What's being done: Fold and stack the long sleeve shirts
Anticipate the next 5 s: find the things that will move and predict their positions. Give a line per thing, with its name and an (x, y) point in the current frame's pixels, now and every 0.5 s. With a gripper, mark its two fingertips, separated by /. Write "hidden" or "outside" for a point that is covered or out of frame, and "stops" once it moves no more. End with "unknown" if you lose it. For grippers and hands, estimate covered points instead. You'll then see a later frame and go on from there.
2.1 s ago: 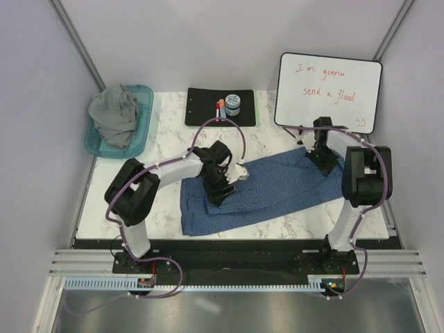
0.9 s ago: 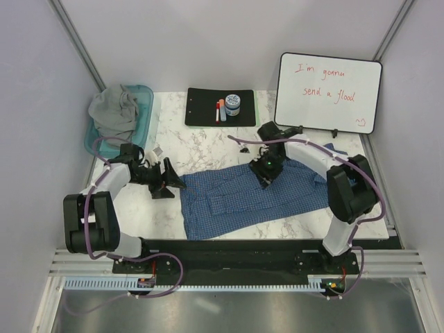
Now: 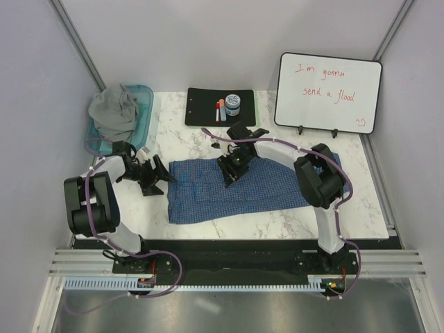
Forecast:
blue checked long sleeve shirt: (255, 187) (255, 186) (255, 186) (254, 186) (253, 185) (247, 186) (242, 186) stops
robot's left gripper: (164, 192)/(176, 182) (167, 195)/(177, 185) (174, 193)/(183, 184) (181, 190)/(190, 183) (192, 189)/(196, 187) (188, 188)/(188, 188) (164, 188)/(180, 180) (153, 189)/(170, 180) (168, 187)/(179, 179) (179, 190)/(185, 186) (179, 188)/(179, 188)
robot's right gripper: (226, 186)/(231, 182) (218, 188)/(223, 185) (215, 189)/(219, 185) (212, 188)/(216, 185) (211, 188)/(215, 185) (212, 188)/(217, 184) (220, 184)/(225, 180) (211, 184)/(216, 181) (202, 191)/(206, 187) (201, 191)/(206, 188) (203, 188)/(209, 184)

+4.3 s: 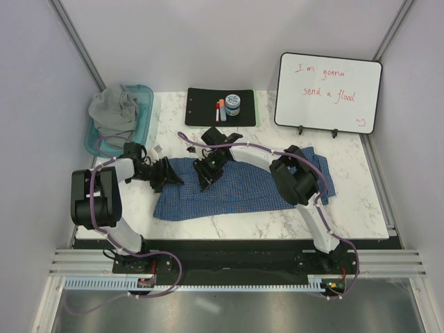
blue checked long sleeve shirt: (244, 185) (242, 185) (239, 185) (238, 184) (235, 185) (232, 186) (232, 186) (232, 186) (232, 186) (236, 185) (242, 185)
robot's left gripper: (175, 189)/(183, 183) (183, 189)/(183, 189) (179, 185)/(179, 185) (191, 178)/(191, 178) (179, 178)/(180, 177) (152, 178)/(169, 174) (157, 178)/(173, 173) (168, 182)/(178, 179) (174, 180)/(174, 180) (187, 175)/(187, 175) (198, 170)/(198, 170)
robot's right gripper: (201, 191)/(206, 188) (201, 191)/(206, 187) (228, 169)/(234, 166) (229, 183)/(234, 181) (229, 184)/(234, 181) (226, 187)/(231, 184) (226, 188)/(231, 185) (226, 188)/(231, 185) (226, 189)/(230, 186) (225, 189)/(229, 186) (244, 179)/(249, 176)

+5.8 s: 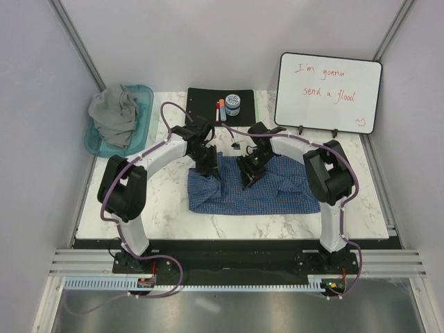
blue checked long sleeve shirt: (253, 185) (254, 185) (256, 185) (236, 185) (221, 186) (214, 184) (215, 180) stops
robot's left gripper: (220, 180)/(220, 180) (219, 183)/(236, 177) (188, 159)/(205, 157) (164, 144)/(179, 144) (151, 156)/(164, 156) (152, 156)/(164, 156) (160, 166)/(169, 168) (201, 163)/(204, 167) (212, 175)/(213, 175) (213, 186)/(213, 186) (215, 187)/(215, 187)
robot's right gripper: (243, 189)/(248, 186) (243, 187)/(247, 185) (257, 174)/(263, 172) (244, 182)/(248, 178) (233, 169)/(237, 161) (256, 191)/(259, 187) (258, 165)/(261, 162) (255, 155)/(256, 154) (255, 156)/(256, 156) (258, 154)/(258, 154) (246, 154)/(247, 154)

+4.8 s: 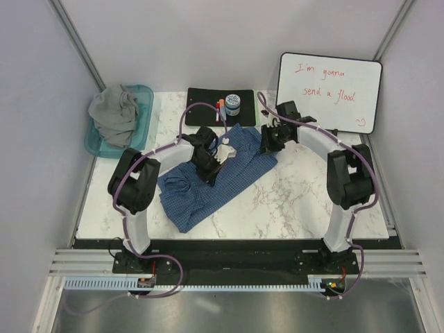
blue checked long sleeve shirt: (216, 178) (218, 183) (216, 187) (213, 187) (213, 187) (213, 187) (213, 186) (213, 184) (212, 181) (212, 177) (213, 173)
robot's left gripper: (214, 186)/(214, 186) (221, 195)/(221, 195) (226, 191)/(226, 192) (194, 170)/(202, 180) (190, 200)/(188, 220) (199, 198)/(196, 218) (202, 209)/(201, 213) (194, 205)/(194, 205) (194, 200)/(194, 200) (192, 195)/(192, 195) (193, 193)/(194, 194)
robot's right gripper: (259, 154)/(260, 154) (247, 165)/(247, 165) (230, 157)/(231, 157) (222, 155)/(227, 151) (220, 181)/(223, 178) (219, 194)/(221, 192) (219, 194)/(221, 192) (220, 194)/(222, 192) (220, 194)/(222, 192) (221, 192)/(223, 190) (227, 183)/(230, 180)

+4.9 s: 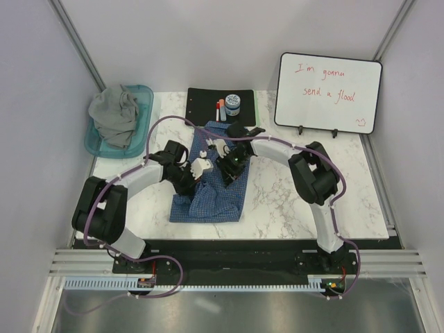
blue checked long sleeve shirt: (213, 173) (213, 171) (214, 170) (214, 169) (214, 169) (214, 169) (214, 168) (213, 168) stops
robot's left gripper: (193, 194)/(193, 194) (187, 167)/(195, 178) (179, 187)/(187, 200) (178, 183)/(187, 199) (181, 184)/(188, 198) (185, 182)/(186, 183) (187, 180)/(187, 181) (185, 177)/(185, 177) (184, 178)/(184, 178) (175, 161)/(184, 168) (205, 157)/(210, 169)
robot's right gripper: (225, 186)/(228, 183) (231, 183)/(234, 181) (233, 178)/(240, 170) (232, 196)/(240, 178) (220, 207)/(225, 191) (234, 178)/(242, 171) (235, 181)/(236, 181) (231, 173)/(231, 173) (235, 177)/(235, 177) (237, 163)/(246, 157) (244, 189)/(253, 187)

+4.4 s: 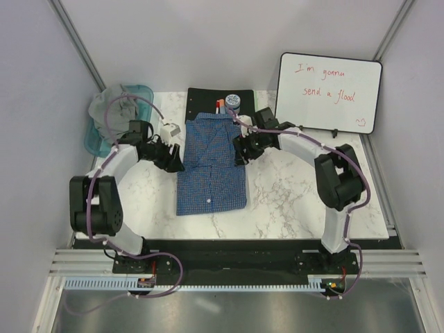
robot's left gripper: (176, 163)/(185, 169) (203, 157)/(209, 168) (216, 158)/(221, 170) (217, 168)/(218, 170) (218, 165)/(218, 165) (215, 162)/(215, 162) (214, 164)/(215, 165) (197, 160)/(203, 172) (214, 198)/(214, 210) (217, 209)/(217, 213) (192, 167)/(198, 179)
robot's right gripper: (236, 164)/(245, 158) (244, 187)/(252, 185) (242, 193)/(248, 191) (235, 201)/(241, 199) (238, 202)/(244, 200) (239, 205)/(242, 204) (243, 211)/(243, 211) (243, 189)/(248, 187) (242, 178)/(244, 178) (240, 171)/(240, 171) (242, 172)/(242, 172)

